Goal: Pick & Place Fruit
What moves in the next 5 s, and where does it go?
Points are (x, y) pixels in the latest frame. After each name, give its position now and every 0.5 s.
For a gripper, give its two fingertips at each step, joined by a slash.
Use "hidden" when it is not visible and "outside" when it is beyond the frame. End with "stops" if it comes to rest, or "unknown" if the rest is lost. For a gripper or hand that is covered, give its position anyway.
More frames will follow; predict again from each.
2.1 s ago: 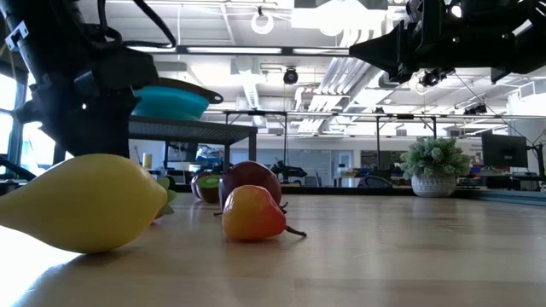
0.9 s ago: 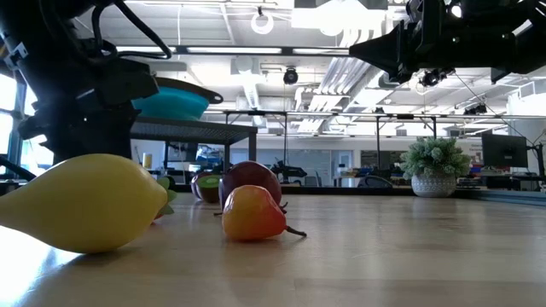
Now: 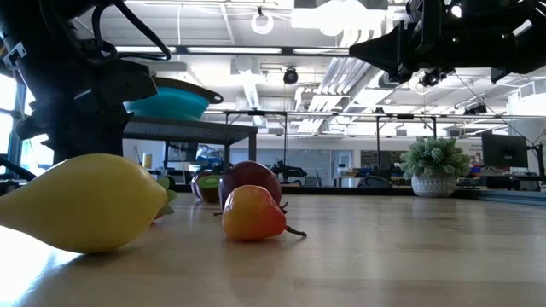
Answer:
red strawberry with green leaves: hidden hidden hidden (156, 156) (169, 84) (182, 35) (188, 39) (174, 66) (162, 79) hidden hidden
robot's left gripper: (115, 187)/(122, 186) (118, 187)/(118, 186) (118, 186)/(118, 186) (138, 149)/(139, 149) (142, 72)/(142, 72) (165, 16)/(165, 16) (174, 31)/(174, 31) (164, 60)/(164, 60) (152, 73)/(153, 73) (142, 85)/(142, 85) (149, 87)/(150, 87)

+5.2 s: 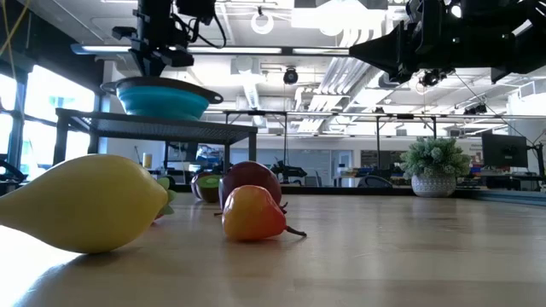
robot's left gripper: (148, 86)/(150, 87) (146, 86)/(151, 89) (152, 89)/(152, 89) (185, 53)/(185, 53) (207, 27)/(207, 27) (201, 62)/(201, 62) (231, 83)/(231, 83) (241, 72)/(241, 72) (208, 33)/(207, 33) (194, 41)/(194, 40) (202, 54)/(173, 35)

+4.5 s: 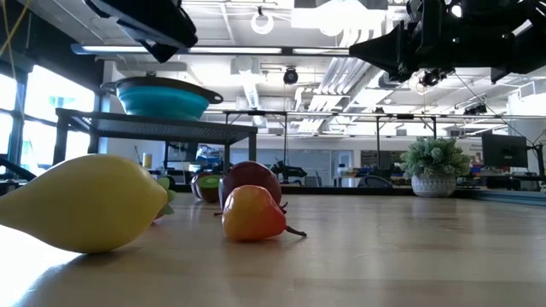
red strawberry with green leaves: (154, 201) (154, 201) (154, 201) (153, 201) (148, 203) (148, 203) (141, 204) hidden hidden hidden hidden
robot's left gripper: (194, 41)/(194, 40) (202, 54)/(173, 35) (187, 101)/(153, 89) (173, 158)/(126, 153) (166, 199)/(118, 204) (166, 200)/(119, 205) (156, 200)/(135, 203) (146, 202)/(146, 202) (147, 200)/(147, 200) (149, 117)/(149, 117) (102, 121)/(102, 121)

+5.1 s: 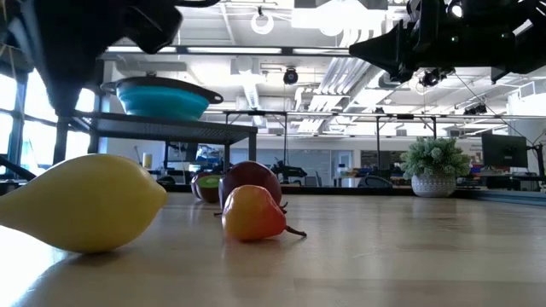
robot's left gripper: (69, 118)/(69, 118) (63, 116)/(63, 116) (110, 130)/(110, 130) (142, 133)/(142, 133) (112, 120)/(112, 120) (44, 102)/(49, 101) (43, 110)/(95, 100) (45, 153)/(104, 143) (35, 189)/(96, 182) (55, 192)/(90, 188) (54, 200)/(88, 197)
robot's right gripper: (349, 49)/(349, 49) (349, 49)/(349, 49) (355, 32)/(355, 32) (378, 34)/(378, 34) (383, 23)/(383, 23) (383, 27)/(383, 27) (383, 29)/(383, 29) stops

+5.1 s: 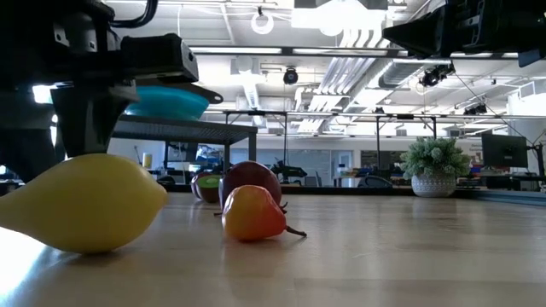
red strawberry with green leaves: hidden hidden hidden hidden hidden (233, 67) (236, 50) (219, 63) (208, 77) stops
robot's left gripper: (54, 201)/(88, 197) (65, 199)/(77, 198) (73, 194)/(74, 194) (106, 122)/(107, 122) (204, 78)/(204, 78) (222, 66)/(222, 66) (228, 48)/(228, 48) (212, 59)/(212, 59) (193, 87)/(193, 87) (209, 79)/(209, 79) (194, 75)/(194, 75)
robot's right gripper: (383, 32)/(383, 32) (383, 32)/(383, 32) (383, 32)/(383, 32) (383, 32)/(383, 32) (383, 32)/(383, 32) (383, 32)/(383, 32) (383, 35)/(383, 35) (383, 37)/(383, 37) (384, 45)/(384, 45) stops

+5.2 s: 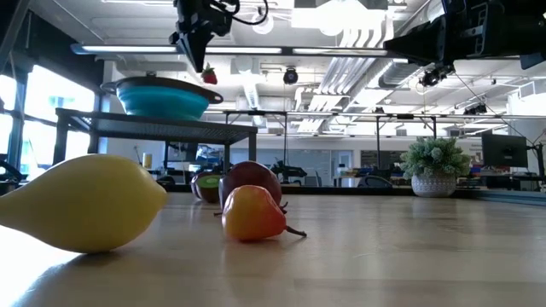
red strawberry with green leaves: (209, 76) (266, 48) (254, 63) (237, 75) (206, 72) hidden hidden hidden hidden hidden hidden
robot's left gripper: (197, 74)/(197, 74) (251, 51)/(251, 51) (246, 68)/(246, 68) (217, 73)/(217, 73) (192, 76)/(192, 76) (171, 99)/(172, 99) (177, 93)/(180, 93) (191, 80)/(194, 79) (208, 77)/(209, 76) (259, 53)/(259, 52) (326, 17)/(327, 15)
robot's right gripper: (384, 45)/(384, 45) (384, 45)/(384, 45) (384, 45)/(384, 45) (384, 45)/(384, 45) (384, 46)/(384, 46) (384, 46)/(384, 46) (384, 46)/(384, 46) (384, 47)/(384, 47) (384, 51)/(384, 51) (382, 67)/(381, 67) (381, 63)/(381, 63)

